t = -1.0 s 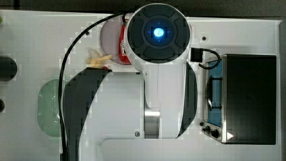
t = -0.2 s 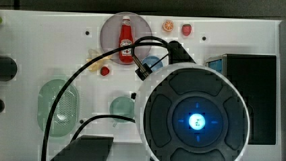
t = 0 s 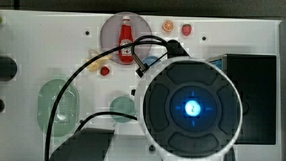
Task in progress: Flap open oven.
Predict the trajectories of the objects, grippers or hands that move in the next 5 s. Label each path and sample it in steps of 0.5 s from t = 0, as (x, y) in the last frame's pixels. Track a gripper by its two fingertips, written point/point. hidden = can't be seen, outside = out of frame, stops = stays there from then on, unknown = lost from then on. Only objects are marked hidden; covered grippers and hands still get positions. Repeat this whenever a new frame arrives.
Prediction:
blue toaster oven door: (214, 93) hidden (214, 93) (214, 93) (214, 93) (214, 93) (214, 93) (214, 93) (207, 93) (200, 93) (196, 92)
gripper: (165, 100)/(153, 84) (169, 101)/(163, 93) (192, 105)/(183, 99) (222, 102)/(213, 99) (232, 97)/(224, 95) (223, 100)/(216, 99) (224, 95)/(216, 94) (225, 96)/(217, 96) (213, 92)/(206, 93) (195, 90)/(188, 91) (175, 94)/(170, 94)

